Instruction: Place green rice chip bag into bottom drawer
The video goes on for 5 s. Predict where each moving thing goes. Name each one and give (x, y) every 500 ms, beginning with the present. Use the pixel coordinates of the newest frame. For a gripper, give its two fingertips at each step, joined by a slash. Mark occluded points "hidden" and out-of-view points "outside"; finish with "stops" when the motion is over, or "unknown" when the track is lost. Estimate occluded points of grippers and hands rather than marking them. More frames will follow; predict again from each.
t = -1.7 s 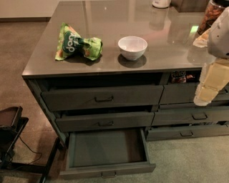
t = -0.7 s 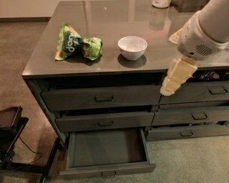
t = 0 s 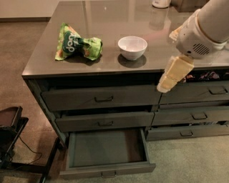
robot gripper: (161, 90)/(171, 36) (136, 72)/(151, 22) (118, 64)/(133, 18) (102, 60)/(117, 20) (87, 55)/(101, 21) (84, 55)/(96, 23) (80, 55)/(92, 24) (77, 56)/(88, 28) (76, 59)/(86, 32) (79, 54)/(85, 36) (82, 50)/(85, 41)

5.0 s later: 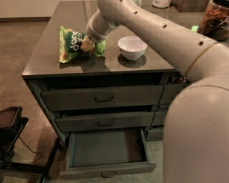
green rice chip bag: (81, 45) (88, 46) (96, 47) (98, 48) (91, 51) (92, 79) (97, 115) (103, 148) (106, 165) (107, 162) (108, 153)
robot gripper: (82, 50)/(85, 41) (91, 51)/(94, 39) (100, 53)/(103, 38) (104, 55)/(107, 37) (98, 57)/(101, 38) (97, 85)/(100, 67) (101, 120)/(104, 104) (106, 151)/(109, 137) (109, 168)/(111, 154) (110, 166)/(112, 152) (111, 157)/(113, 146)

